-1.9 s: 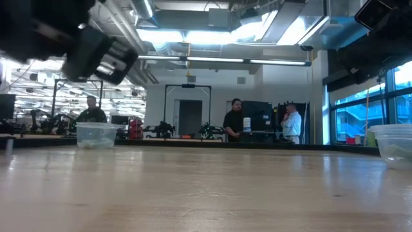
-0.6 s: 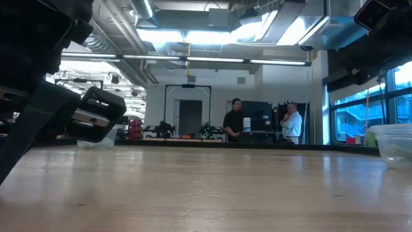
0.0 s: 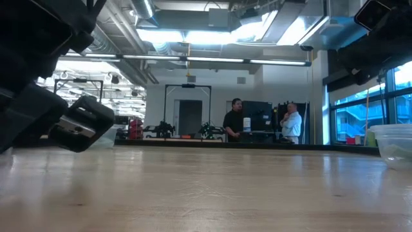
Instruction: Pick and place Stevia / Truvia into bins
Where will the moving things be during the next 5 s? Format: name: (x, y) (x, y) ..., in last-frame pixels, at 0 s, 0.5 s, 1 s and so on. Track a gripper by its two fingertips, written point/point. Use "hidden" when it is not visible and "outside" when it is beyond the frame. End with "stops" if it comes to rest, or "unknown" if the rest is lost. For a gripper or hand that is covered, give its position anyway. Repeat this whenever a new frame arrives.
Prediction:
small white sweetener packet: hidden hidden hidden hidden (129, 79) (124, 89) (115, 105) (106, 122) (99, 133) (97, 138) (97, 138)
robot's left gripper: outside outside outside outside (101, 80)/(101, 80) (110, 83)/(110, 83) (98, 105)/(98, 105) (99, 116)/(99, 116) (106, 118)/(107, 118) (132, 78)/(134, 78) (126, 34)/(127, 31)
robot's right gripper: (351, 52)/(341, 63) (351, 52)/(341, 63) (351, 52)/(341, 63) (351, 52)/(341, 63) (351, 52)/(341, 63) (352, 53)/(341, 62) (352, 55)/(341, 65) (353, 57)/(342, 66) (353, 58)/(342, 67) (341, 18)/(331, 31) (323, 4)/(316, 15)

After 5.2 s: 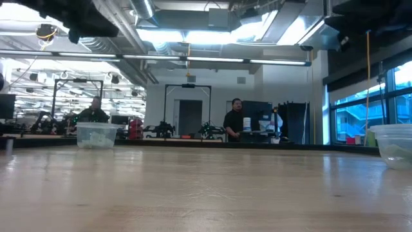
robot's left gripper: (118, 36)/(119, 33) (106, 43)/(106, 40) (111, 63)/(112, 60) (112, 70)/(113, 68) stops
robot's right gripper: (335, 9)/(327, 20) (354, 9)/(345, 20) (338, 33)/(331, 42) (335, 42)/(328, 50) (335, 47)/(328, 54) (335, 49)/(328, 56) (335, 47)/(327, 53) (335, 50)/(328, 57) (343, 32)/(333, 40) (342, 33)/(332, 41) (336, 41)/(328, 48)

